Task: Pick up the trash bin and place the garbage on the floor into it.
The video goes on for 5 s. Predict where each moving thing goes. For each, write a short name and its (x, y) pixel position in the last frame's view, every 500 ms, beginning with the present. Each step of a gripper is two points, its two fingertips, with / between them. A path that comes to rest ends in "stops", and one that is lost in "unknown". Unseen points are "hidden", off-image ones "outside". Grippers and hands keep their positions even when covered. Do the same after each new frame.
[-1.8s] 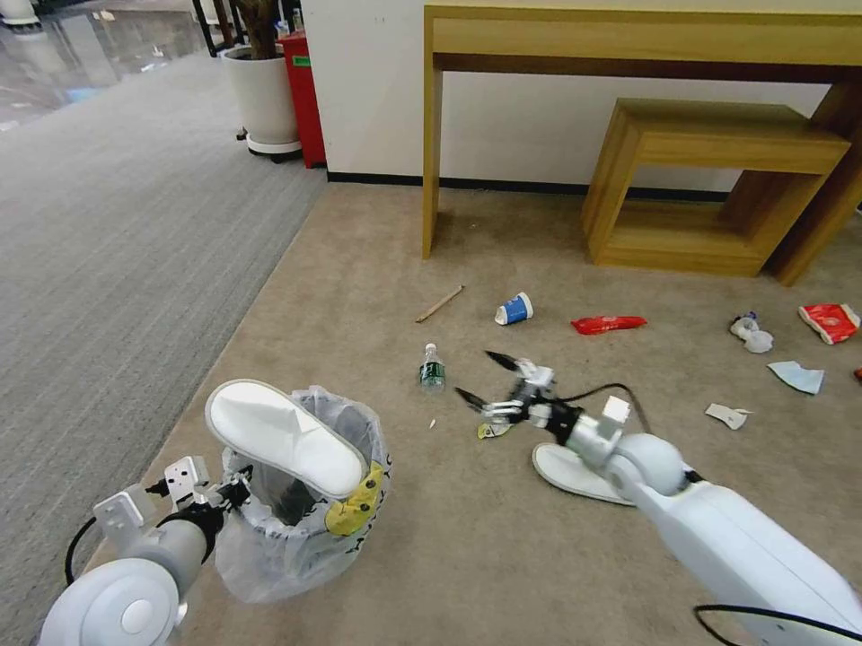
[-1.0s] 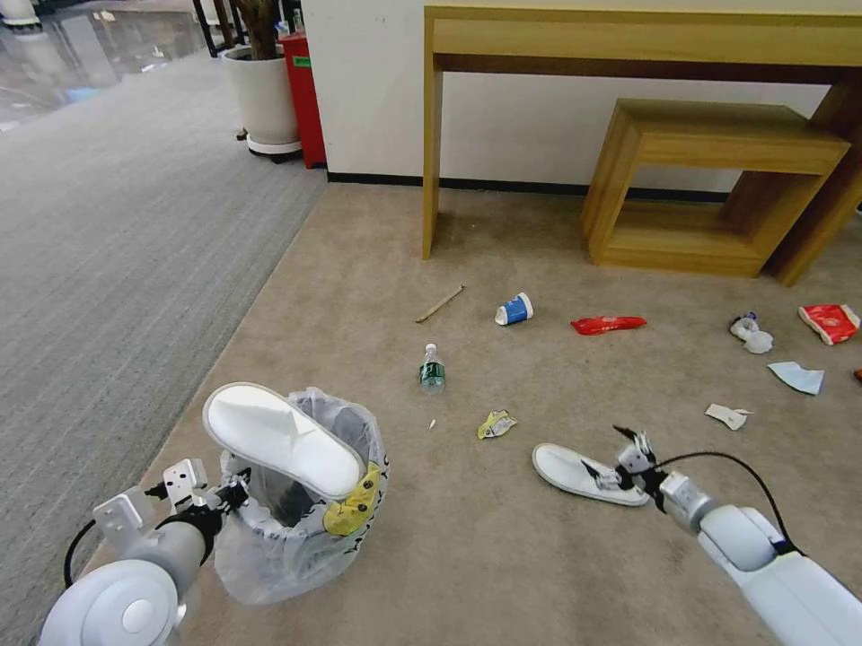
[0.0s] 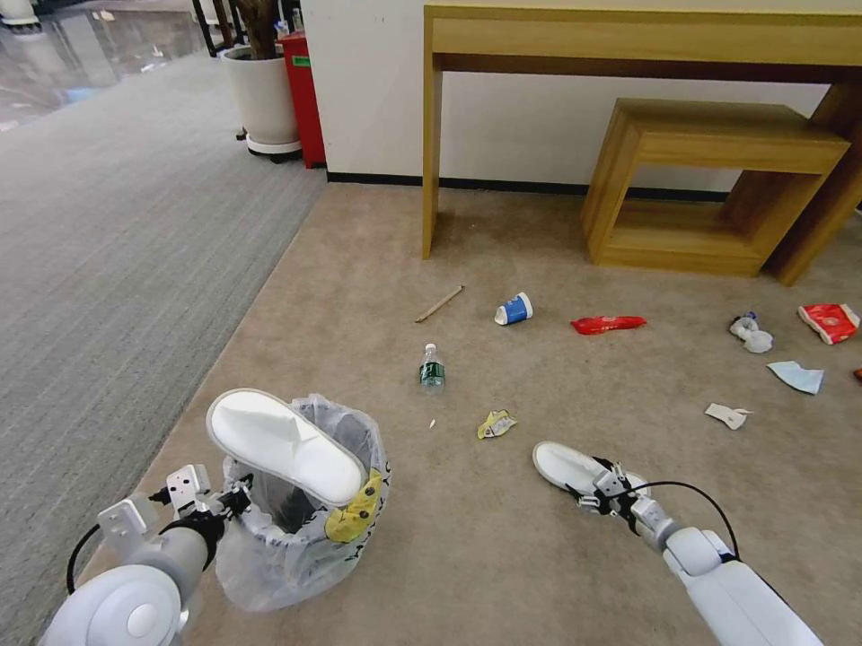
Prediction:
white slipper: (590, 475) (594, 478) (597, 481) (597, 482) (597, 483) (588, 476) (568, 458) (547, 440) (456, 367) (356, 318) (297, 354)
robot's right gripper: (596, 460)/(570, 486) (587, 457)/(576, 467) (592, 460)/(592, 460) (593, 465)/(593, 465) (600, 461)/(585, 472) (603, 465)/(579, 482) (595, 468)/(591, 471) (573, 457)/(573, 457) (455, 350)/(455, 351) (355, 302)/(355, 302) (301, 345)/(300, 345)

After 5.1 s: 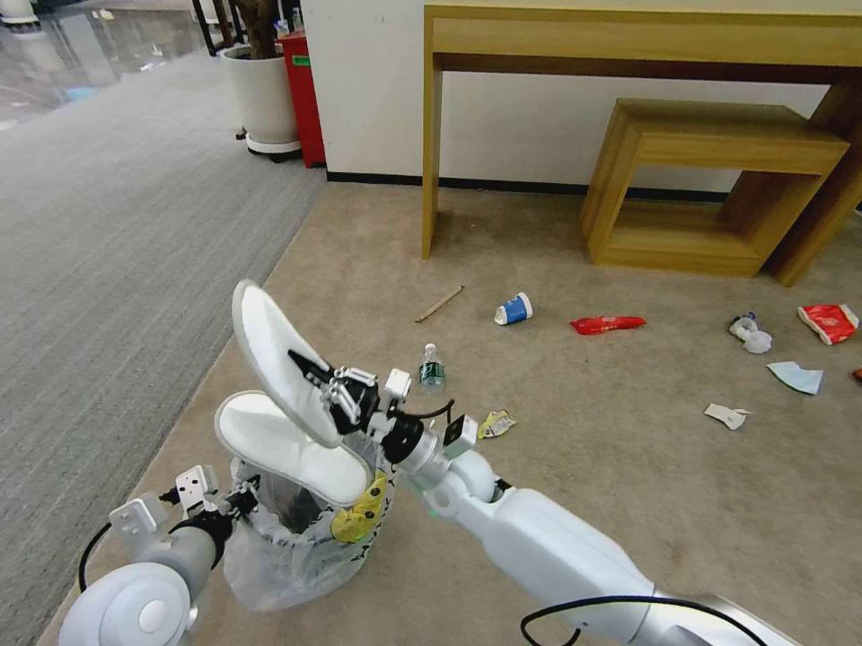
trash bin with plastic liner: (308, 502) (310, 500) (307, 501) (307, 500) (306, 494) (313, 486) (323, 482) (305, 490) (279, 492) (285, 483) (291, 475)
white slipper: (292, 447) (292, 445) (290, 447) (290, 449) (288, 444) (299, 438) (305, 435) (290, 445) (271, 451) (272, 443) (272, 436)
white slipper: (287, 365) (299, 400) (291, 418) (285, 425) (287, 429) (301, 427) (308, 426) (292, 437) (274, 443) (275, 435) (276, 428)
robot's left gripper: (258, 481)/(259, 480) (260, 478)/(260, 477) (259, 477)/(260, 477) (260, 477)/(261, 476) (258, 471)/(259, 471) (268, 467)/(268, 466) (284, 458)/(284, 457) (264, 478)/(265, 478) (218, 461)/(219, 460) (204, 443)/(205, 443) (244, 456)/(244, 456)
robot's right gripper: (294, 358)/(294, 358) (305, 393)/(304, 393) (292, 417)/(292, 417) (283, 417)/(283, 417) (310, 412)/(297, 431) (342, 382)/(314, 420) (374, 363)/(353, 388) (394, 353)/(373, 376) (452, 326)/(431, 345) (474, 325)/(453, 342) (525, 332)/(500, 346)

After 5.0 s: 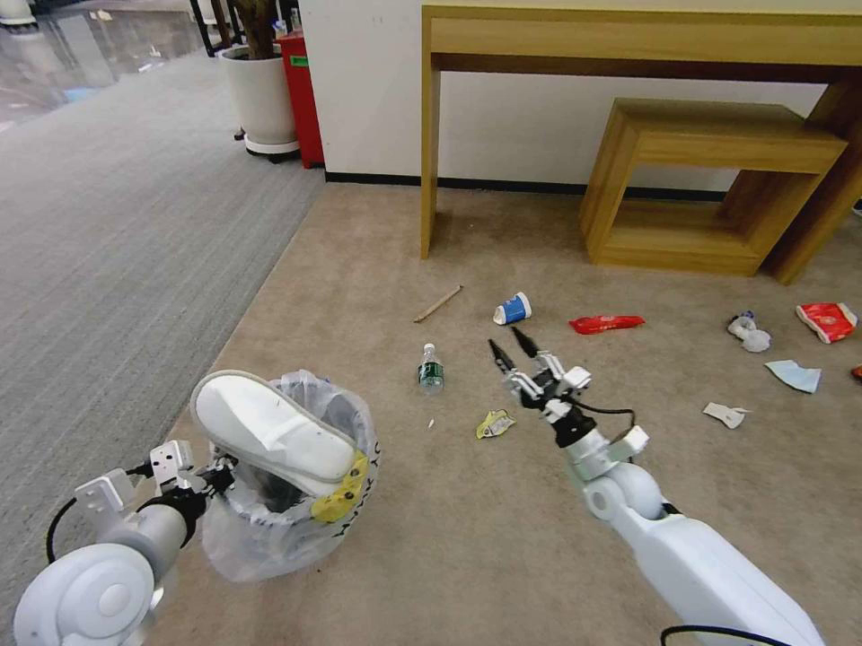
trash bin with plastic liner: (291, 475) (303, 480) (315, 484) (313, 484) (312, 484) stops
white slipper: (272, 436) (283, 439) (294, 443) (292, 443) (290, 444) stops
white slipper: (276, 428) (287, 432) (298, 436) (296, 437) stops
crumpled yellow wrapper: (496, 425) (496, 425) (496, 425) (496, 425) (496, 425) (496, 425) (497, 441) (498, 456) (500, 471) stops
robot's left gripper: (244, 456)/(244, 456) (269, 467)/(270, 467) (264, 464)/(264, 464) (262, 465)/(262, 464) stops
robot's right gripper: (525, 332)/(500, 346) (601, 362)/(570, 372) (659, 378)/(605, 388) (676, 372)/(619, 383) (674, 370)/(618, 382) (672, 371)/(617, 383) (671, 371)/(616, 384) (661, 369)/(607, 383) (651, 368)/(598, 381) stops

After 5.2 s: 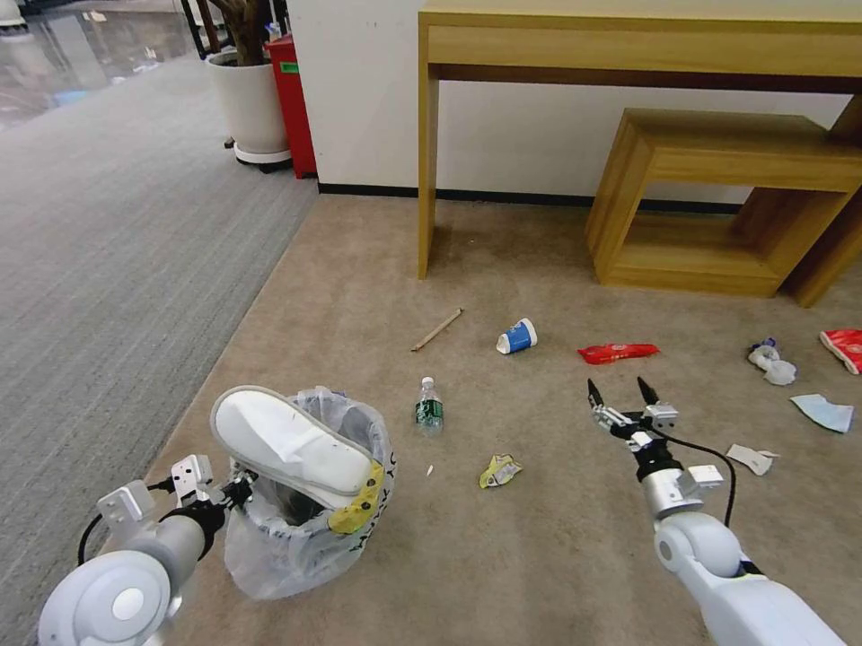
robot's right gripper: (635, 386)/(586, 385) (608, 444)/(564, 423) (570, 476)/(527, 457) (535, 484)/(496, 463) (530, 483)/(494, 463) (522, 480)/(504, 471) (517, 479)/(508, 475) (512, 472)/(512, 471) (515, 464)/(515, 464) (508, 472)/(496, 469) (523, 481)/(489, 472)

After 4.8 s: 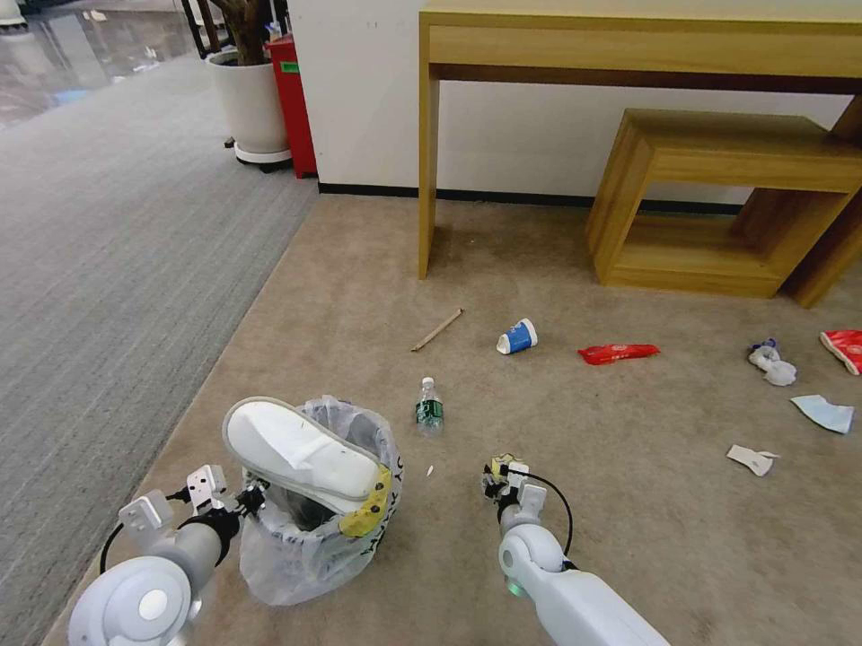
trash bin with plastic liner: (321, 499) (323, 499) (323, 499) (323, 501) (322, 502) (324, 499) (323, 494) (324, 488) (325, 486) (328, 487) (340, 489)
white slipper: (303, 451) (305, 451) (306, 451) (305, 452) (304, 454) (306, 451) (305, 445) (304, 440) (308, 446) (312, 456) (320, 461)
crumpled yellow wrapper: (506, 471) (506, 470) (510, 470) (487, 421) (458, 361) (384, 356) (331, 374) (322, 417) (328, 449) (333, 458) (340, 455)
robot's right gripper: (512, 474)/(487, 468) (523, 481)/(492, 473) (516, 480)/(503, 477) (497, 457)/(497, 457) (452, 369)/(452, 369) (374, 363)/(373, 363) (324, 388)/(323, 388) (334, 428)/(334, 428) (333, 468)/(333, 468) (333, 472)/(333, 472) (353, 466)/(341, 476)

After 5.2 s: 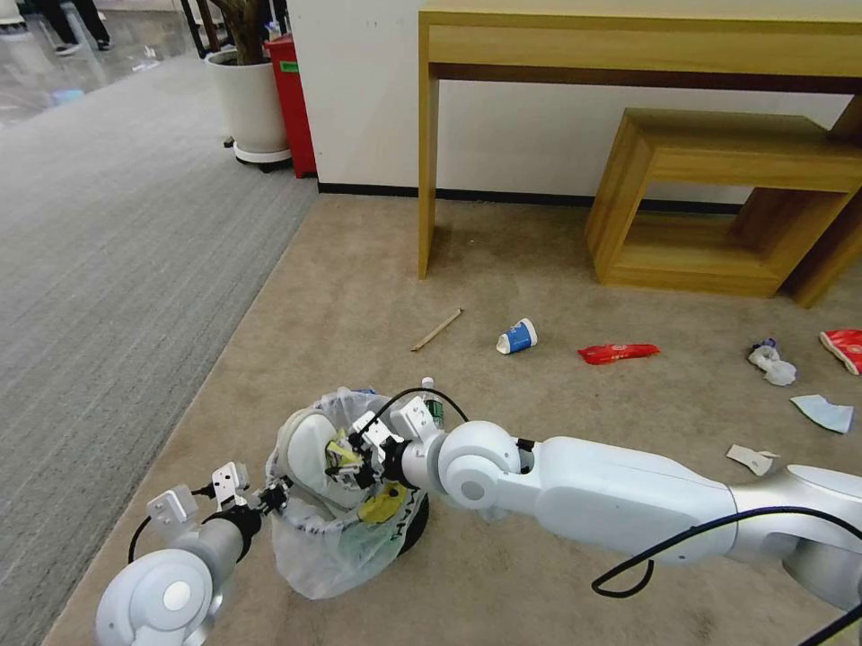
trash bin with plastic liner: (346, 490) (319, 502) (322, 498) (319, 497) (315, 495) (312, 494) stops
white slipper: (314, 467) (290, 484) (291, 482) (289, 480) (286, 478) (283, 476) (279, 475) stops
crumpled yellow wrapper: (343, 452) (342, 505) (341, 511) (338, 510) (336, 509) (333, 507) (330, 506) stops
robot's left gripper: (281, 474)/(281, 473) (269, 481)/(269, 481) (274, 479)/(274, 478) (275, 481)/(275, 481) (269, 480)/(269, 480) (262, 473)/(262, 472) (257, 473)/(257, 473) stops
robot's right gripper: (357, 452)/(335, 472) (364, 423)/(319, 456) (326, 417)/(277, 451) (320, 358)/(267, 378) (504, 296)/(456, 294) (608, 331)/(556, 327) (656, 341)/(600, 336) (655, 350)/(601, 345) stops

